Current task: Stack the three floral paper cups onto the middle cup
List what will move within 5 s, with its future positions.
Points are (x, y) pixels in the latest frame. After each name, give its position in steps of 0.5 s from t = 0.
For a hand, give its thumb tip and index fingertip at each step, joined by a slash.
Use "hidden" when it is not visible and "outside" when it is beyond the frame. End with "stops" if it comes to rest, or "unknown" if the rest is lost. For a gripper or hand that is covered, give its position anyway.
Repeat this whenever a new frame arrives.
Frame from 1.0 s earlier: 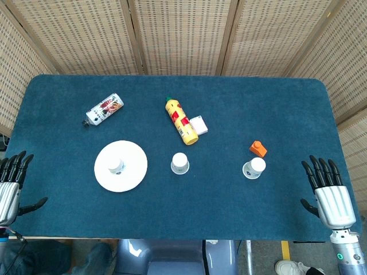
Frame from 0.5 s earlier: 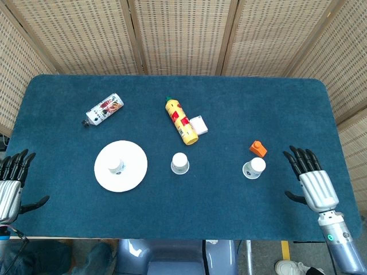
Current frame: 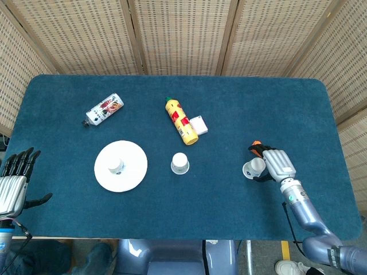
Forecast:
white floral paper cup: (254, 168) (253, 169) (243, 166) (212, 157) (189, 153) (182, 156) (180, 161) stops
left robot hand: (52, 194)/(40, 151) (53, 193)/(42, 150) (54, 193)/(43, 150) (54, 191)/(43, 149) (54, 190)/(42, 148) (55, 191)/(44, 148) (55, 191)/(45, 148) (55, 191)/(45, 148) (58, 190)/(50, 147) (77, 185)/(80, 143) (103, 175)/(117, 141)
right robot hand: (253, 178)/(248, 148) (252, 175)/(250, 155) (242, 172)/(241, 156) (212, 163)/(209, 147) (187, 159)/(183, 143) (179, 162)/(175, 146) (179, 166)/(168, 137) (183, 166)/(167, 127) (232, 157)/(214, 122) (284, 186)/(281, 148) (291, 190)/(291, 151)

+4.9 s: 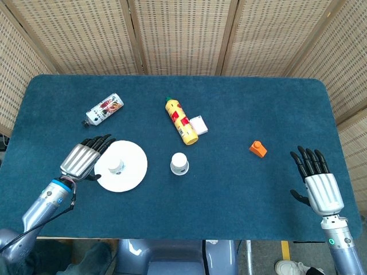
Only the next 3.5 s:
white floral paper cup: (116, 166) (116, 166) (116, 166) (117, 164) (134, 156) (161, 152) (174, 157) (180, 160)
left robot hand: (101, 176)/(115, 139) (109, 174)/(123, 147) (111, 174)/(121, 155) (113, 171)/(120, 155) (129, 163)/(137, 147) (155, 159)/(166, 143) (169, 164)/(180, 147) (175, 166)/(189, 147)
right robot hand: (291, 190)/(290, 152) (294, 188)/(296, 150) (295, 188)/(297, 150) (295, 188)/(298, 150) (297, 187)/(302, 148) (302, 185)/(309, 146) (304, 184)/(312, 146) (305, 184)/(313, 146)

